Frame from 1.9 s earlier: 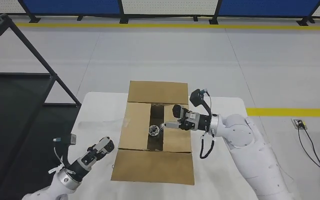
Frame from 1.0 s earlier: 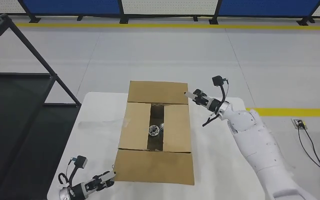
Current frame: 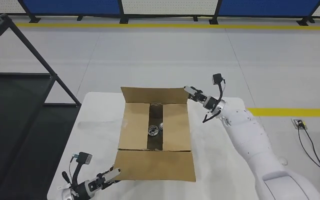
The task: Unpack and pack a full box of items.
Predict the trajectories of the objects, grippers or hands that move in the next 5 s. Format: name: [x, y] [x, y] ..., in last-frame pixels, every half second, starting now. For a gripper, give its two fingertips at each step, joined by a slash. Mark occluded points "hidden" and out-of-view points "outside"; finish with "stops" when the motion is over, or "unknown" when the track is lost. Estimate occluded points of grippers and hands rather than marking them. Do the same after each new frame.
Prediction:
clear tape strip: [102, 124] [102, 124] [102, 124] [102, 124] [102, 124] [102, 124] [102, 124] [102, 124] [102, 124] [101, 123] [101, 117]
robot's left gripper: [120, 171]/[118, 171] [115, 150]/[109, 146] [119, 136]/[123, 131] [124, 135]/[130, 131] [128, 131]/[137, 125] [125, 126]/[131, 119] [93, 131]/[90, 120] [100, 138]/[98, 122] [105, 135]/[97, 117] [107, 125]/[97, 108] [102, 117]/[85, 102]
robot's right gripper: [185, 87]/[187, 90] [181, 91]/[183, 90] [175, 98]/[179, 97] [172, 98]/[176, 101] [171, 105]/[174, 114] [173, 113]/[175, 123] [176, 112]/[177, 122] stops

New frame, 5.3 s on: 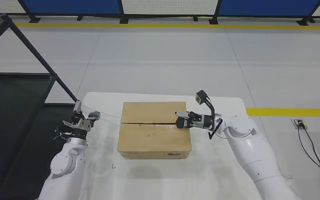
clear tape strip: [101, 113] [99, 111] [101, 117] [101, 119] [101, 119] [99, 113] [98, 111] [99, 112] [97, 114] [95, 117] [95, 116]
robot's left gripper: [97, 113]/[77, 100] [92, 109]/[70, 99] [100, 118]/[86, 103] [111, 128]/[101, 112] [114, 121]/[101, 105] [104, 111]/[83, 99] [97, 107]/[73, 97] [98, 107]/[76, 93] [94, 107]/[69, 96] [88, 113]/[62, 106] [85, 110]/[58, 106]
robot's right gripper: [176, 112]/[177, 122] [176, 112]/[177, 122] [176, 112]/[177, 122] [176, 112]/[177, 122] [176, 112]/[177, 122] [176, 112]/[177, 122] [176, 112]/[177, 122] [176, 112]/[177, 122] [176, 112]/[177, 122] [175, 109]/[176, 119] [174, 106]/[177, 118]

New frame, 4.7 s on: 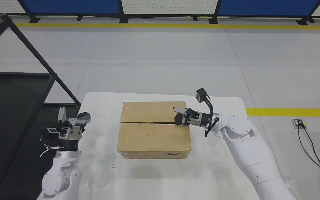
clear tape strip: [94, 119] [95, 114] [105, 109] [120, 106] [132, 106] [141, 109] [148, 113] [152, 116] [155, 119] stops
robot's left gripper: [87, 114]/[60, 108] [88, 108]/[61, 104] [104, 102]/[81, 97] [128, 101]/[115, 94] [144, 102]/[138, 95] [158, 104]/[159, 97] [167, 105]/[171, 98] [171, 104]/[178, 96] [178, 106]/[187, 97] [182, 106]/[192, 97] [126, 100]/[120, 89]
robot's right gripper: [174, 108]/[176, 119] [177, 106]/[179, 118] [178, 106]/[180, 119] [181, 105]/[182, 118] [181, 108]/[183, 120] [184, 106]/[184, 119] [191, 103]/[190, 117] [212, 104]/[205, 117] [220, 108]/[210, 121] [220, 109]/[210, 121] [203, 109]/[196, 121]

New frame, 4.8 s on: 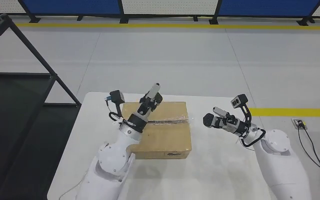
robot's left gripper: [156, 94]/[157, 85] [96, 120]/[91, 111] [92, 126]/[81, 117] [90, 126]/[79, 117] [90, 128]/[78, 118] [90, 131]/[81, 121] [89, 133]/[80, 123] [87, 136]/[76, 126] [85, 138]/[73, 129] [81, 141]/[69, 131] [83, 141]/[71, 131]
robot's right gripper: [215, 108]/[204, 118] [200, 109]/[193, 121] [177, 103]/[178, 118] [173, 106]/[176, 121] [166, 108]/[172, 122] [155, 109]/[163, 123] [143, 109]/[153, 123] [132, 109]/[143, 123] [120, 111]/[133, 125] [114, 110]/[127, 124] [116, 114]/[129, 126]

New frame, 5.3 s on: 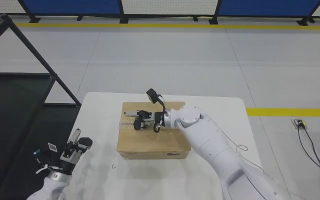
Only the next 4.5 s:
robot's left gripper: [88, 139]/[77, 130] [93, 137]/[85, 127] [97, 136]/[90, 125] [102, 133]/[96, 123] [101, 134]/[95, 123] [103, 133]/[97, 123] [103, 133]/[97, 123] [96, 129]/[87, 118] [95, 128]/[86, 117] unknown
robot's right gripper: [125, 112]/[136, 124] [140, 113]/[148, 125] [152, 112]/[158, 123] [170, 112]/[173, 124] [187, 106]/[186, 120] [194, 107]/[190, 121] [192, 108]/[190, 124] [232, 91]/[216, 107] [234, 91]/[217, 106] unknown

